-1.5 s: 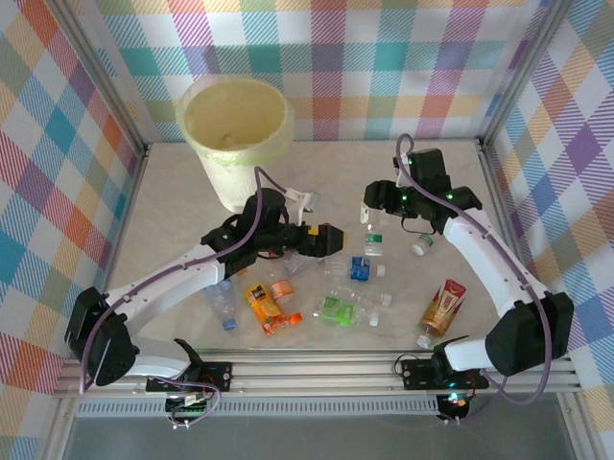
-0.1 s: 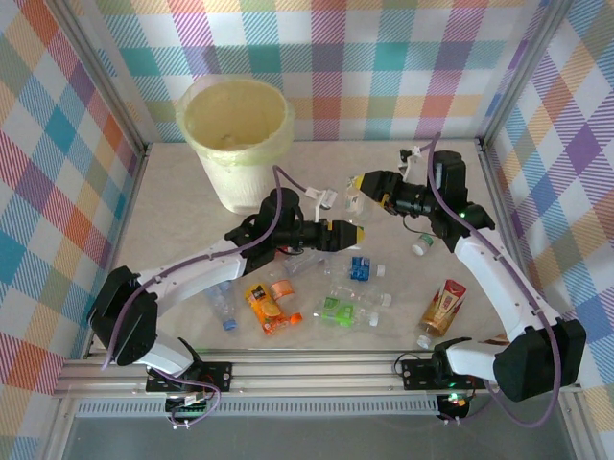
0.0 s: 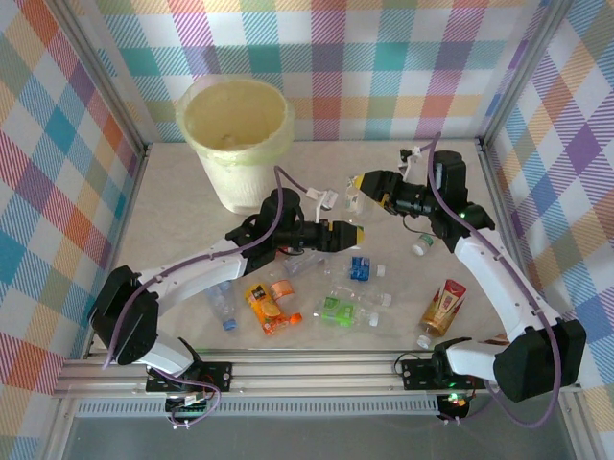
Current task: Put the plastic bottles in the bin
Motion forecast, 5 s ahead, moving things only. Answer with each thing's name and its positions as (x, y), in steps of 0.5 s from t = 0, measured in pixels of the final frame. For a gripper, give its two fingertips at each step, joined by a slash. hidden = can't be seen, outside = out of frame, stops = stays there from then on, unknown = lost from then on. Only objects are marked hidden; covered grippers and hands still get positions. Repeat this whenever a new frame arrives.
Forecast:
clear bottle with white picture label: (355, 210) (346, 200) (337, 190) (298, 134) (240, 89) (226, 103) hidden hidden hidden hidden hidden
robot's left gripper: (353, 237)/(363, 238) (357, 238)/(364, 238) (348, 231)/(355, 232) (297, 162)/(308, 163) (244, 115)/(257, 114) (225, 130)/(237, 128) (223, 134)/(242, 130) (218, 109)/(241, 104) (268, 152)/(294, 154) (328, 220)/(346, 237) (321, 235)/(336, 257)
robot's right gripper: (357, 183)/(366, 190) (357, 183)/(367, 191) (358, 183)/(373, 193) (365, 196)/(386, 202) (372, 217)/(399, 226) (374, 221)/(402, 229) (374, 221)/(402, 229) (386, 221)/(417, 233) (428, 231)/(461, 252) (484, 256)/(507, 289) (503, 283)/(521, 314)

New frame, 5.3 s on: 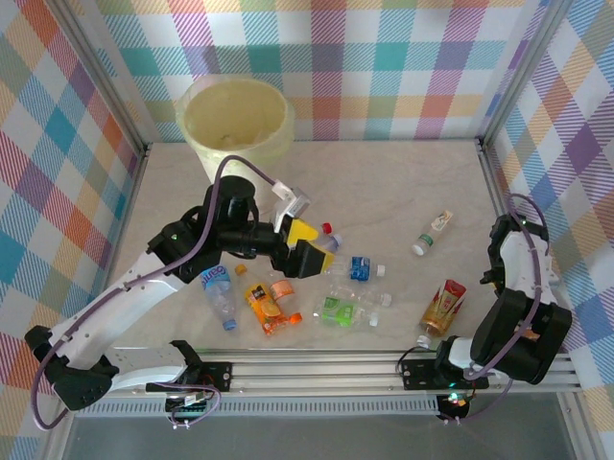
brown coffee bottle: (501, 347) hidden hidden hidden hidden hidden hidden hidden (477, 316) (473, 298) (467, 260)
red and gold labelled bottle: (441, 311) (441, 311) (441, 311) (441, 311) (441, 311) (441, 311) (441, 311) (441, 311) (440, 310) (432, 305) (430, 304)
robot's right gripper: (505, 293)/(524, 322) (504, 305)/(522, 333) (509, 312)/(523, 343) (514, 318)/(526, 350) (508, 321)/(518, 353) (506, 310)/(514, 342) (498, 304)/(505, 334) (497, 303)/(504, 331) (496, 301)/(502, 323) (494, 279)/(500, 300) (490, 244)/(497, 263)

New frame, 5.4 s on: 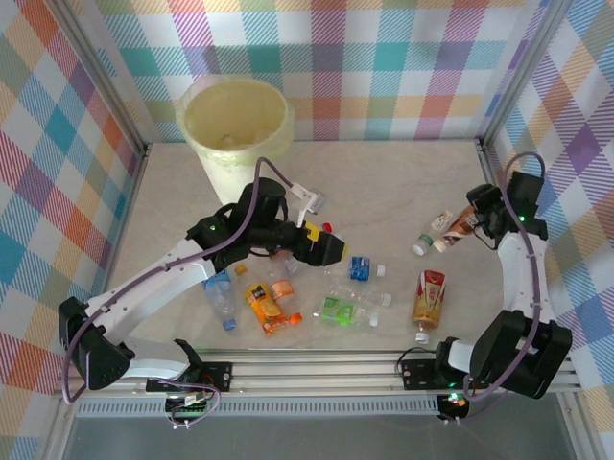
brown coffee bottle: (460, 226) (405, 205) (373, 199) (361, 196) (356, 196) (329, 182) (299, 135) (260, 96) (238, 86) hidden hidden
robot's left gripper: (325, 237)/(347, 250) (332, 230)/(352, 239) (341, 221)/(355, 225) (360, 226)/(366, 228) (357, 228)/(361, 230) (333, 222)/(338, 224) (299, 173)/(308, 174) (257, 127)/(269, 126) (236, 126)/(247, 124) (231, 130)/(252, 126) (227, 131)/(254, 126)
robot's right gripper: (475, 196)/(484, 213) (403, 166)/(416, 178) (366, 158)/(376, 166) (349, 159)/(357, 166) (346, 160)/(355, 167) (342, 159)/(356, 170) (356, 173)/(376, 176) (359, 186)/(384, 187) (362, 196)/(390, 199) (364, 200)/(394, 204) (366, 205)/(397, 210)

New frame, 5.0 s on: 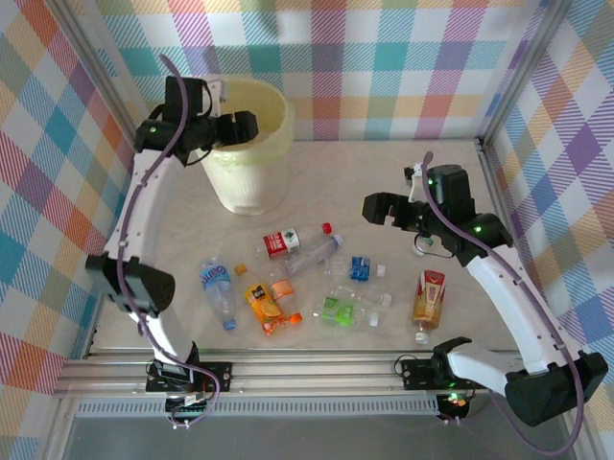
clear bottle with green neck band: (433, 233) (433, 233) (433, 233) (433, 233) (433, 233) (433, 233) (433, 233) (433, 233) (432, 228) (420, 212) (400, 209)
robot's left gripper: (228, 131)/(253, 126) (266, 152)/(295, 158) (317, 191)/(340, 206) (329, 203)/(351, 223) (323, 211)/(345, 231) (324, 219)/(346, 240) (330, 229)/(348, 253) (327, 230)/(346, 254) (324, 230)/(344, 254) (326, 223)/(349, 244) (338, 223)/(359, 233)
robot's right gripper: (366, 205)/(396, 210) (374, 210)/(407, 216) (389, 224)/(422, 232) (404, 235)/(432, 245) (412, 241)/(437, 253) (429, 235)/(453, 252) (435, 211)/(457, 229) (432, 213)/(450, 229) (433, 211)/(448, 224) (416, 192)/(432, 202) (397, 186)/(411, 193)

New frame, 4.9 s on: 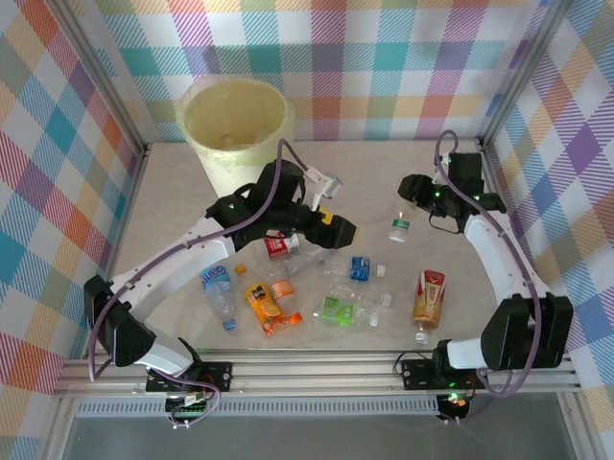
clear bottle with green neck band: (404, 211) (377, 198) (370, 187) (366, 187) (348, 177) (294, 131) (257, 102) (241, 105) hidden hidden hidden
robot's left gripper: (334, 221)/(356, 234) (346, 221)/(367, 225) (358, 215)/(372, 216) (363, 217)/(371, 218) (349, 215)/(357, 215) (298, 165)/(310, 167) (249, 133)/(261, 134) (237, 130)/(249, 130) (228, 141)/(242, 140) (227, 139)/(248, 137) (216, 114)/(246, 112)
robot's right gripper: (403, 188)/(418, 196) (381, 173)/(388, 179) (375, 166)/(380, 173) (374, 169)/(378, 176) (371, 173)/(379, 184) (376, 198)/(388, 200) (376, 208)/(390, 210) (376, 214)/(392, 216) (376, 213)/(393, 219) (377, 216)/(396, 224) (390, 241)/(418, 255)

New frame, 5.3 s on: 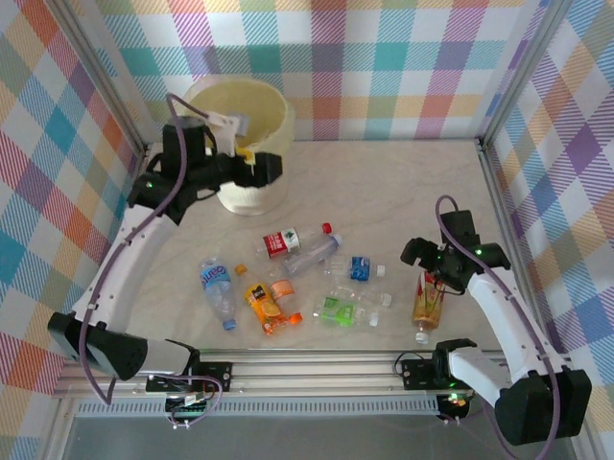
red and gold labelled bottle: (428, 304) (427, 304) (424, 304) (420, 298) (408, 274) (395, 249) (388, 235) (388, 235) (379, 227) (351, 193) (312, 139)
robot's left gripper: (253, 155)/(282, 161) (320, 209)/(334, 230) (334, 230)/(348, 251) (334, 228)/(349, 249) (344, 240)/(365, 252) (365, 253)/(388, 263) (374, 251)/(394, 260) (378, 250)/(393, 256) (371, 243)/(386, 248) (341, 213)/(357, 217) (299, 153)/(317, 156)
robot's right gripper: (409, 256)/(442, 273) (413, 272)/(443, 287) (413, 279)/(438, 291) (415, 270)/(435, 282) (401, 219)/(419, 231) (386, 203)/(401, 215) (385, 203)/(400, 215) (385, 203)/(399, 216) (376, 201)/(397, 217) (370, 211)/(383, 216) (363, 209)/(374, 203)

